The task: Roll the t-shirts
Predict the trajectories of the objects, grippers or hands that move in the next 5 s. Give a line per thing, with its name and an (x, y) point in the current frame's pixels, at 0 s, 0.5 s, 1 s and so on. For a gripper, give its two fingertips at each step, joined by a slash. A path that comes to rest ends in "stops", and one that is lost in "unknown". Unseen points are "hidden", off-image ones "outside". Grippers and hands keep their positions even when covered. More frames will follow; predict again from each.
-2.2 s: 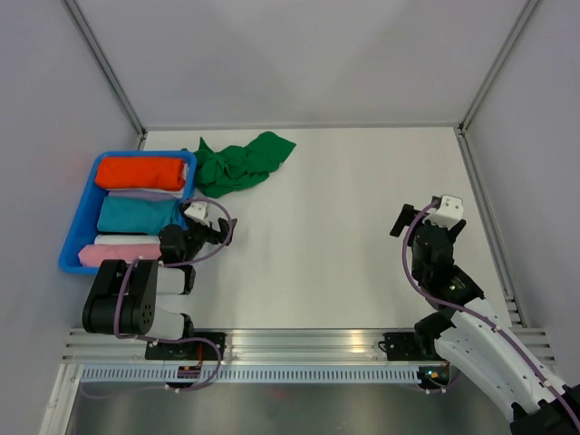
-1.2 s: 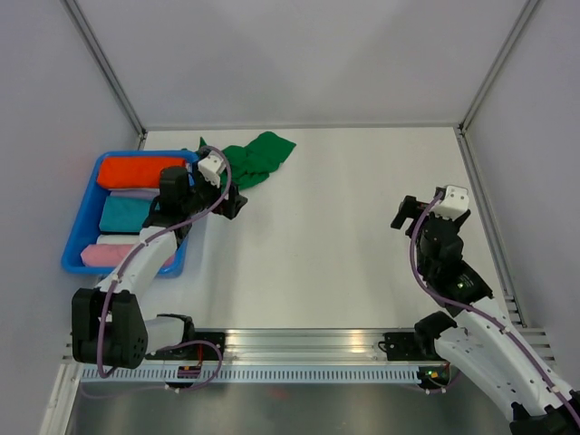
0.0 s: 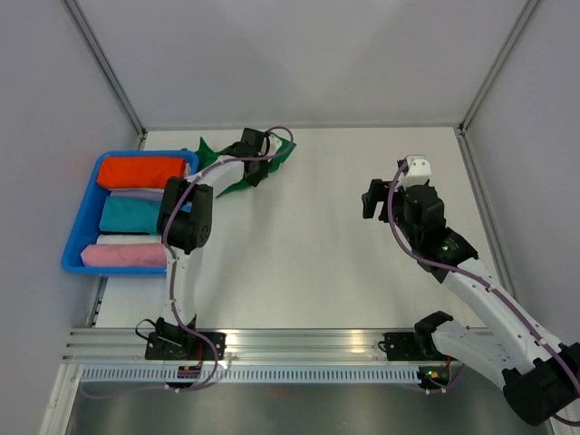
green t-shirt: (240, 165) (259, 180) (268, 208) (268, 228) (269, 207) (284, 172) (301, 178) (306, 188) (307, 213) (308, 225) (308, 225)
robot's left gripper: (245, 174)/(255, 181) (250, 176)/(250, 176) (252, 154)/(252, 154) (256, 169)/(256, 169) (256, 173)/(256, 173) (238, 106)/(238, 106) (255, 168)/(255, 168) (256, 147)/(256, 147) (258, 157)/(274, 170) (230, 178)/(245, 192) (226, 268)/(234, 291)
robot's right gripper: (364, 195)/(394, 194) (361, 197)/(389, 194) (330, 186)/(352, 175) (286, 211)/(305, 196) (302, 214)/(302, 214) (354, 68)/(354, 68) (353, 154)/(353, 154) (394, 114)/(394, 114) (330, 120)/(356, 113) (357, 196)/(372, 194) (352, 263)/(368, 263)

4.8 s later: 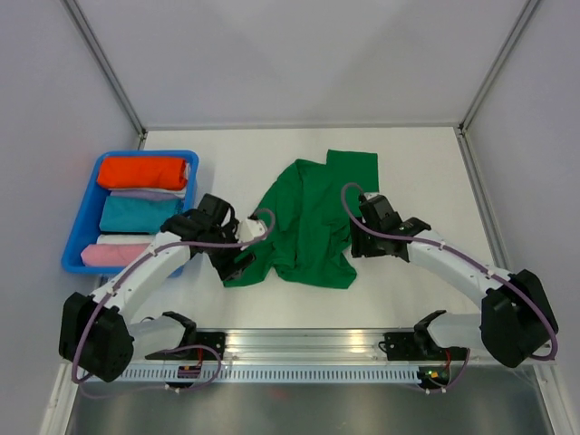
green t-shirt: (308, 225) (308, 225) (309, 224) (321, 205) (350, 229) (342, 118) (323, 122) (318, 200) (317, 208) stops
robot's left gripper: (230, 254)/(240, 276) (227, 273)/(234, 293) (232, 273)/(232, 273) (216, 193)/(216, 193) (179, 159)/(179, 159) (181, 80)/(181, 80) (225, 162)/(225, 162) (224, 240)/(224, 240) (221, 253)/(221, 253) (224, 253)/(224, 253) (226, 252)/(226, 252)
robot's right gripper: (353, 251)/(369, 250) (348, 270)/(363, 271) (348, 270)/(355, 271) (392, 177)/(392, 177) (449, 172)/(449, 172) (432, 48)/(432, 48) (402, 132)/(402, 132) (399, 216)/(399, 216) (403, 231)/(403, 231) (401, 203)/(424, 217) (412, 244)/(420, 251)

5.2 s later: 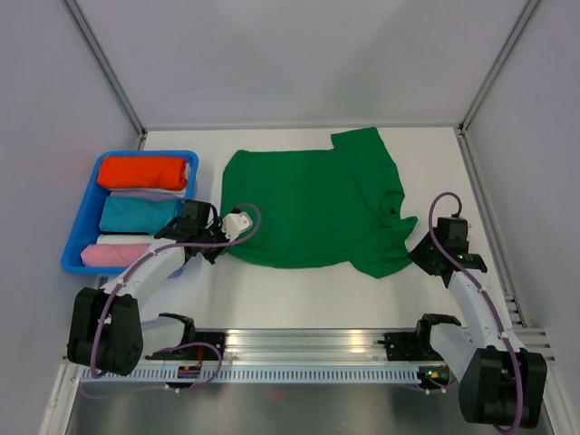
robot's left gripper: (226, 251)/(226, 251) (226, 251)/(226, 251) (225, 248)/(225, 248) (220, 249)/(220, 249) (224, 240)/(224, 240) (223, 228)/(223, 228) (223, 226)/(223, 226) (219, 217)/(226, 225) (221, 200)/(231, 212) (223, 235)/(230, 247) (220, 244)/(220, 244)
robot's right gripper: (408, 255)/(416, 261) (399, 256)/(403, 260) (417, 239)/(417, 239) (432, 230)/(432, 230) (414, 232)/(414, 232) (401, 200)/(401, 200) (401, 187)/(401, 187) (398, 182)/(401, 183) (410, 186)/(427, 195) (411, 241)/(418, 245) (420, 235)/(420, 235)

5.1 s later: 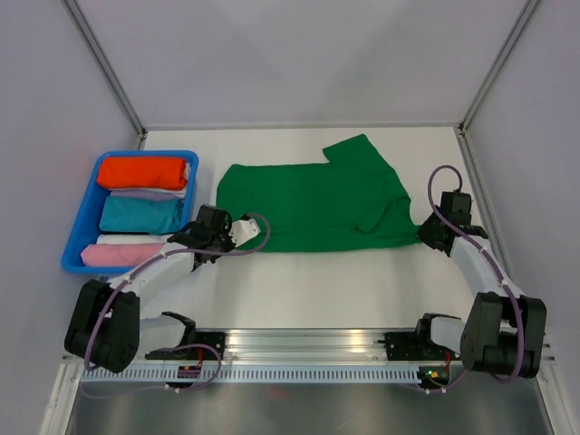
green t-shirt: (316, 203) (317, 217) (317, 219) (317, 219) (317, 219) (317, 218) (317, 218) (317, 219) (316, 223) (318, 231) (322, 240)
robot's left gripper: (219, 246)/(219, 246) (208, 257)/(217, 277) (214, 243)/(225, 261) (215, 243)/(227, 260) (215, 243)/(227, 260) (215, 241)/(227, 259) (215, 244)/(227, 261) (214, 259)/(223, 277) (220, 258)/(220, 258) (220, 280)/(220, 280) (223, 227)/(233, 242)
robot's right gripper: (420, 237)/(420, 237) (429, 229)/(447, 244) (374, 237)/(388, 243) (362, 229)/(376, 235) (347, 215)/(361, 220) (338, 200)/(353, 205) (398, 234)/(416, 247) (404, 265)/(418, 278) (413, 268)/(413, 268) (426, 269)/(426, 269) (426, 229)/(442, 245)

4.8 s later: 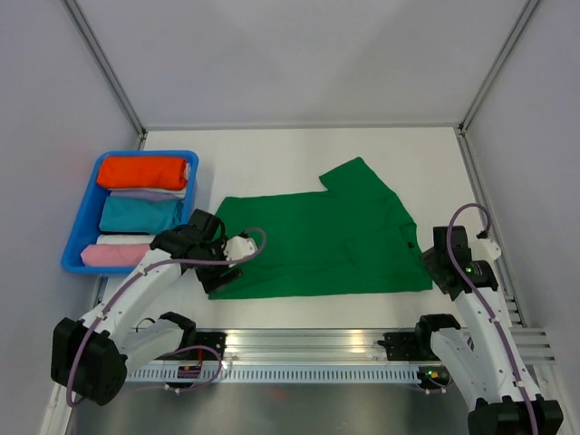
green t-shirt: (322, 240) (322, 240) (322, 240) (321, 243) (321, 249) (320, 255) (320, 258) stops
robot's left gripper: (215, 268)/(223, 288) (226, 189)/(240, 199) (218, 201)/(232, 209) (231, 210)/(231, 210) (228, 212)/(228, 212) (229, 224)/(229, 224) (223, 240)/(228, 253) (239, 230)/(242, 236) (227, 237)/(234, 248) (225, 255)/(228, 258) (221, 252)/(221, 252)
robot's right gripper: (427, 259)/(440, 278) (389, 164)/(407, 173) (353, 164)/(369, 167) (361, 168)/(361, 168) (374, 184)/(374, 184) (391, 219)/(391, 219) (391, 243)/(391, 243) (391, 245)/(391, 245) (392, 243)/(392, 243) (393, 244)/(393, 244) (398, 237)/(398, 237)

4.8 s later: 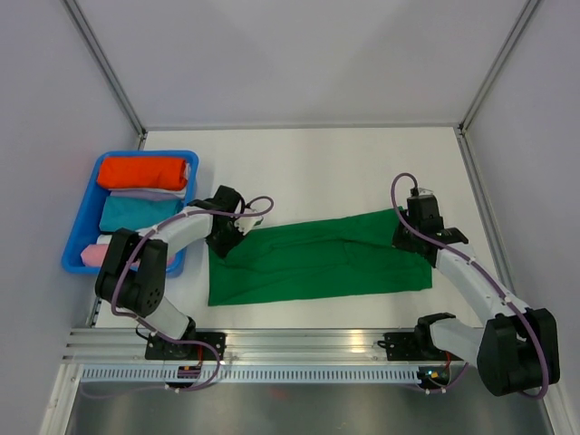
green t-shirt: (320, 259) (320, 260) (320, 260) (320, 260) (320, 260) (320, 260) (320, 260) (320, 260) (320, 258) (320, 246) (320, 246)
robot's left gripper: (224, 256)/(224, 256) (215, 246)/(215, 246) (214, 252)/(214, 252) (217, 257)/(219, 259) (215, 256)/(216, 258) (215, 256)/(216, 258) (215, 256)/(216, 258) (215, 254)/(216, 256) (217, 246)/(219, 248) (216, 244)/(218, 246) (223, 234)/(225, 237)
robot's right gripper: (395, 241)/(395, 241) (403, 240)/(403, 240) (395, 250)/(410, 256) (370, 221)/(387, 225) (354, 232)/(367, 233) (358, 241)/(358, 241) (353, 264)/(355, 265) (354, 260)/(359, 261) (395, 230)/(395, 230) (394, 209)/(394, 209) (418, 215)/(418, 215)

